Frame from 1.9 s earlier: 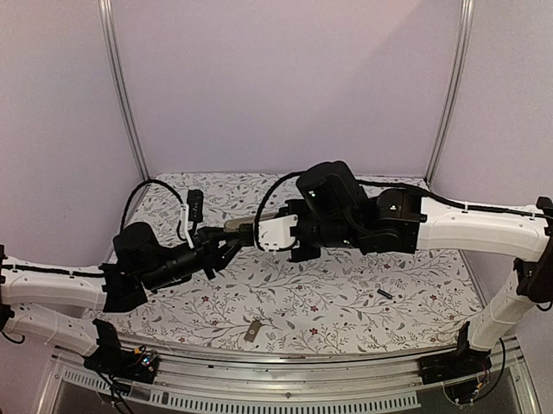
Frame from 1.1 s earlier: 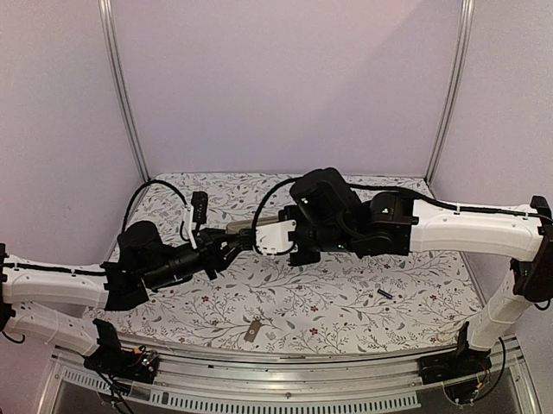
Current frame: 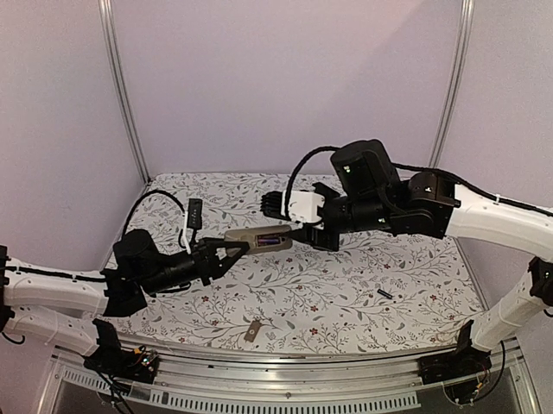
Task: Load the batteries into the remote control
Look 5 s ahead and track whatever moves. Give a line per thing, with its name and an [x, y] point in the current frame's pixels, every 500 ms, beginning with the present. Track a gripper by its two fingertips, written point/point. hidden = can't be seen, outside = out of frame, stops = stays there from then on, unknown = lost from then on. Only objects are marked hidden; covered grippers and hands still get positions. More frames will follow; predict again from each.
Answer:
grey remote control: [258, 239] [257, 244] [258, 247] [258, 251] [258, 251] [257, 249] [254, 248] [253, 273] [261, 289] [260, 280] [259, 270]
robot's left gripper: [245, 243]/[247, 244] [246, 247]/[247, 249] [248, 250]/[249, 252] [250, 257]/[252, 260] [249, 254]/[252, 257] [246, 253]/[249, 256] [242, 248]/[245, 249] [239, 278]/[241, 277] [248, 287]/[250, 286] [250, 277]/[252, 276] [248, 269]/[250, 268]
robot's right gripper: [280, 237]/[281, 216] [272, 269]/[271, 246] [272, 267]/[273, 245] [273, 263]/[273, 254] [272, 260]/[272, 251] [271, 257]/[271, 254] [282, 251]/[282, 248] [287, 257]/[288, 254] [286, 264]/[286, 261] [295, 271]/[295, 268] [311, 282]/[312, 278]

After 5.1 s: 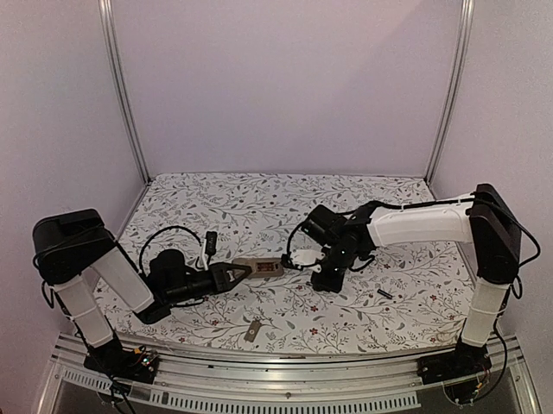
grey remote control: [258, 267] [253, 256] [248, 250] [246, 248] [246, 246] [246, 244] [245, 241] [243, 239] [239, 238] [239, 239] [244, 241]
robot's left gripper: [247, 270]/[249, 269] [242, 258]/[244, 258] [237, 253]/[239, 253] [235, 253]/[238, 253] [235, 249]/[238, 249] [234, 247]/[237, 247] [234, 244]/[237, 244] [232, 243]/[236, 243] [228, 241]/[231, 241] [223, 240]/[227, 241] [233, 244]/[236, 246]
robot's right gripper: [316, 290]/[317, 286] [321, 300]/[323, 294] [315, 298]/[321, 282] [324, 298]/[334, 284] [324, 302]/[332, 293] [323, 303]/[329, 297] [323, 301]/[328, 296] [324, 304]/[328, 300] [326, 303]/[327, 301] [324, 279]/[324, 277] [297, 240]/[297, 238]

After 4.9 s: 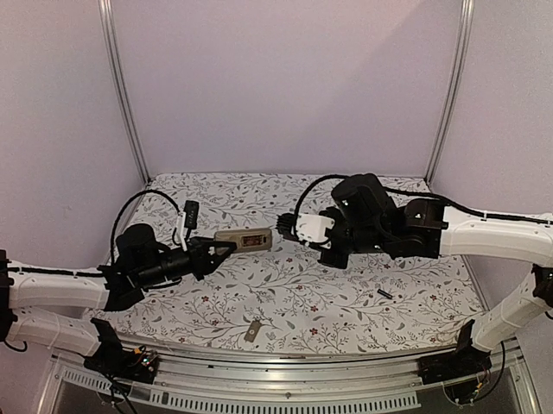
grey remote control: [244, 241] [248, 241] [251, 243] [252, 243] [253, 241] [253, 241] [254, 242] [255, 252] [261, 270] [269, 286] [269, 286]
robot's left gripper: [231, 243]/[234, 245] [239, 245]/[242, 247] [240, 246]/[243, 248] [241, 245]/[243, 247] [242, 245]/[245, 246] [244, 245]/[246, 246] [245, 246]/[247, 248] [245, 254]/[248, 256] [254, 282]/[256, 283] [257, 287]/[259, 287] [257, 287]/[259, 286]
robot's right gripper: [302, 242]/[303, 240] [281, 249]/[281, 248] [276, 245]/[276, 243] [274, 245]/[274, 244] [272, 245]/[272, 243] [272, 245]/[272, 243] [271, 246]/[271, 245] [271, 254]/[271, 253] [271, 278]/[271, 278] [274, 282]/[274, 281] [277, 272]/[277, 266]

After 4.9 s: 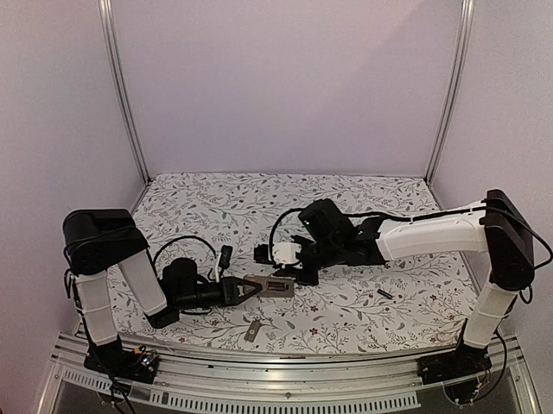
robot's right gripper: [275, 275]/[275, 269] [286, 291]/[287, 285] [286, 293]/[286, 290] [285, 292]/[286, 289] [284, 286]/[285, 283] [281, 286]/[281, 283] [281, 288]/[281, 287] [284, 295]/[284, 295] [281, 282]/[289, 257] [282, 266]/[274, 238] [288, 295]/[276, 272]

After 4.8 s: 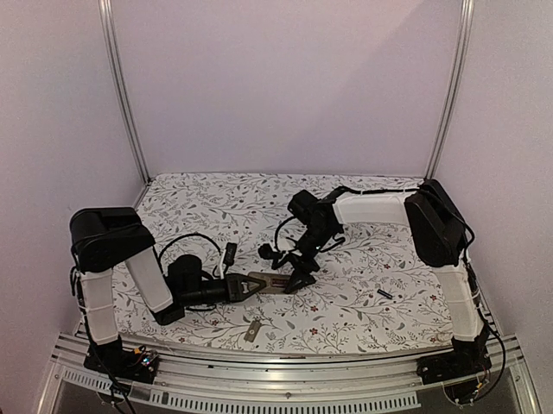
robot's right gripper: [286, 292]/[274, 269] [287, 289]/[275, 268] [289, 291]/[279, 275] [289, 288]/[281, 276] [287, 285]/[283, 279] [286, 288]/[280, 277] [288, 276]/[280, 252] [279, 298]/[281, 273] [278, 290]/[281, 270] [282, 290]/[283, 275] [283, 287]/[284, 275]

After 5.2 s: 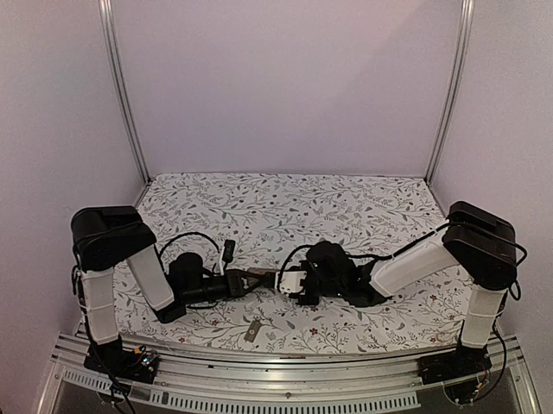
small dark battery: [385, 294] [385, 294] [385, 294] [385, 294] [385, 294] [385, 294] [385, 294] [386, 295] [388, 295] [386, 298] [373, 288]
robot's right gripper: [283, 286]/[284, 275] [279, 282]/[280, 272] [282, 281]/[282, 271] [282, 280]/[282, 271] [284, 285]/[285, 266] [305, 228]/[316, 209] [367, 273]/[386, 265] [378, 287]/[398, 283] [376, 294]/[396, 291] [384, 298]/[390, 297] [372, 289]/[374, 289]

